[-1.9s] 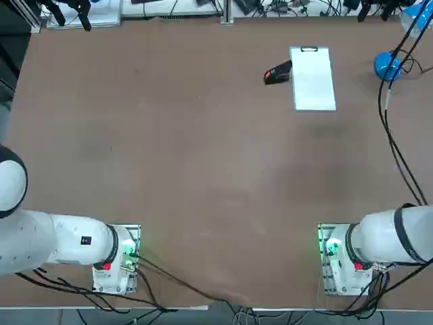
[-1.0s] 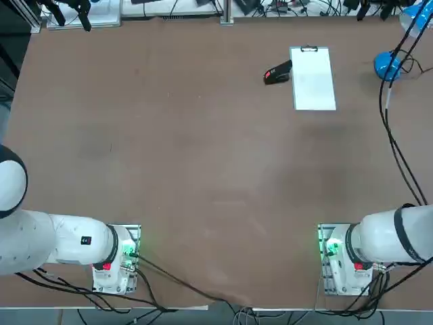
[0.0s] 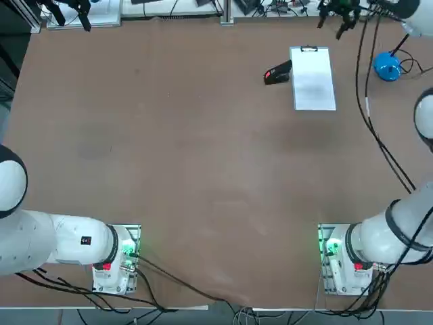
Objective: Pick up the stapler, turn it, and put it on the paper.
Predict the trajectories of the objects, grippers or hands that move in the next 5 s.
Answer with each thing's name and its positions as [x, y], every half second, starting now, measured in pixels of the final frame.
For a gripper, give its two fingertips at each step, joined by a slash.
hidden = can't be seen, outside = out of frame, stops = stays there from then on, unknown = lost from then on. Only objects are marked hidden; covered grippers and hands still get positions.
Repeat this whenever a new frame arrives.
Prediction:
black stapler with red mark: [278, 73] [278, 73] [278, 73] [278, 73] [278, 73] [278, 73] [278, 73] [279, 72] [281, 70] [282, 68] [294, 64]
right gripper: [319, 27]/[338, 39] [304, 34]/[315, 49] [290, 43]/[296, 60] [284, 53]/[288, 68] [282, 56]/[285, 72] [282, 59]/[285, 74] [282, 62]/[286, 75] [282, 62]/[287, 75] [283, 61]/[287, 73] [283, 60]/[288, 71] [292, 57]/[300, 63]

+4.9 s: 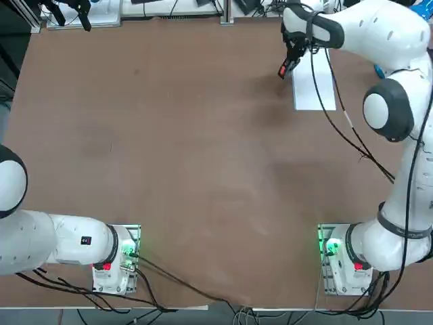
black stapler with red mark: [290, 63] [309, 66] [312, 67] [314, 69] stops
right gripper: [288, 57]/[295, 64] [305, 58]/[315, 61] [308, 59]/[318, 63] [310, 61]/[320, 65] [309, 63]/[319, 67] [309, 64]/[319, 67] [310, 64]/[319, 67] [311, 65]/[321, 67] [310, 63]/[320, 67] [310, 57]/[324, 61] [311, 51]/[329, 56]

